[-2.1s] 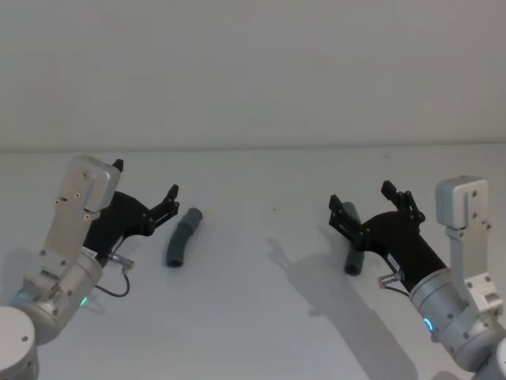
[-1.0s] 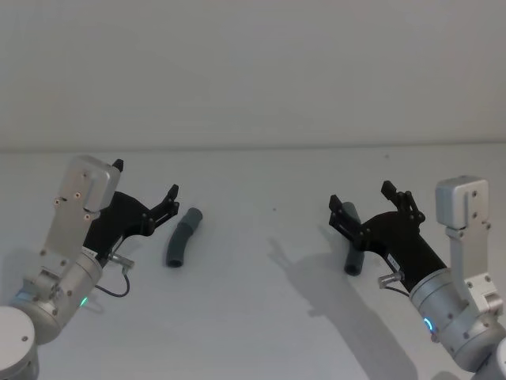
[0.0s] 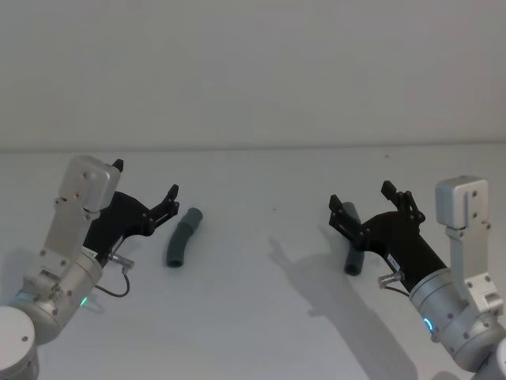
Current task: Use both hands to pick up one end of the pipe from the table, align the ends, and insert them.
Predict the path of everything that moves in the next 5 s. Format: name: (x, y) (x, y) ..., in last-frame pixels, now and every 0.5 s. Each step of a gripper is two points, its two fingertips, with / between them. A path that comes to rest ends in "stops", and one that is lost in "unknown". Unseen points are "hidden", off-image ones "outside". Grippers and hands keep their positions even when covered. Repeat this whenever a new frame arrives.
robot's left gripper: (122, 162)/(174, 188) (123, 162)/(174, 188) (123, 162)/(175, 187) (132, 162)/(182, 187) (136, 165)/(185, 188) (145, 178)/(192, 199) (151, 197)/(196, 218) (156, 206)/(199, 226) (162, 211)/(204, 232) (160, 212)/(201, 233) (163, 213)/(196, 231)

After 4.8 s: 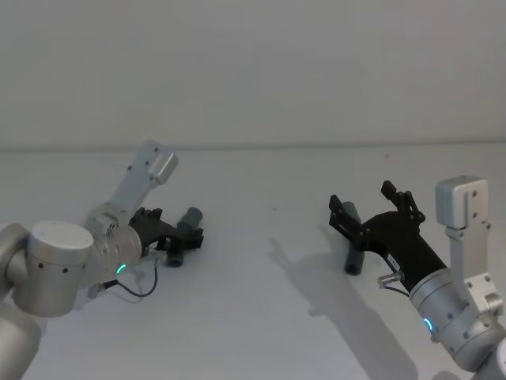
gray pipe with white connector: (183, 235) (177, 232) (176, 232) (176, 231) (188, 215) (204, 196) (221, 183) (236, 179) (236, 183) (235, 187) (235, 190)
robot's left gripper: (160, 212)/(199, 232) (168, 216)/(189, 227) (171, 218)/(185, 226) (171, 218)/(185, 226) (185, 203)/(198, 211) (207, 182)/(218, 192) (227, 171)/(236, 184) (242, 169)/(247, 186) (242, 177)/(244, 196) (240, 180)/(241, 199) (240, 181)/(241, 200)
robot's right gripper: (333, 199)/(384, 183) (333, 199)/(384, 183) (333, 199)/(384, 183) (333, 199)/(384, 183) (333, 199)/(384, 183) (333, 199)/(384, 183) (333, 199)/(384, 183) (333, 199)/(384, 183) (333, 199)/(384, 183) (332, 199)/(383, 184) (333, 210)/(381, 199)

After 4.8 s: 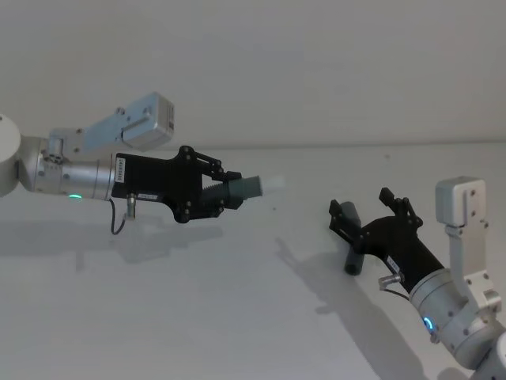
robot's right gripper: (333, 205)/(382, 191) (335, 219)/(380, 209) (335, 217)/(380, 207) (327, 214)/(370, 198) (330, 219)/(371, 202) (333, 224)/(372, 208) (329, 228)/(368, 213) (327, 231)/(365, 216) (328, 230)/(360, 217) (336, 227)/(352, 220) (339, 226)/(350, 221)

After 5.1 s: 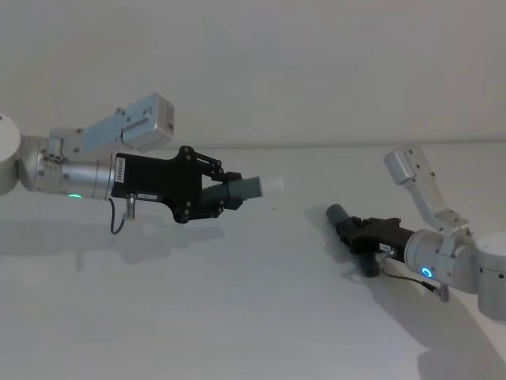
gray corrugated pipe: (355, 239) (352, 234) (353, 224) (365, 212) (378, 201) (391, 189) (383, 179) (371, 174) (356, 172) (344, 172) (335, 172)
robot's right gripper: (339, 226)/(350, 221) (334, 221)/(344, 215) (333, 215)/(341, 206) (337, 210)/(342, 198) (353, 202)/(354, 188) (373, 195)/(371, 179) (365, 187)/(363, 171) (353, 183)/(349, 167) (339, 183)/(335, 167) (326, 183)/(322, 167) (317, 182)/(313, 167)

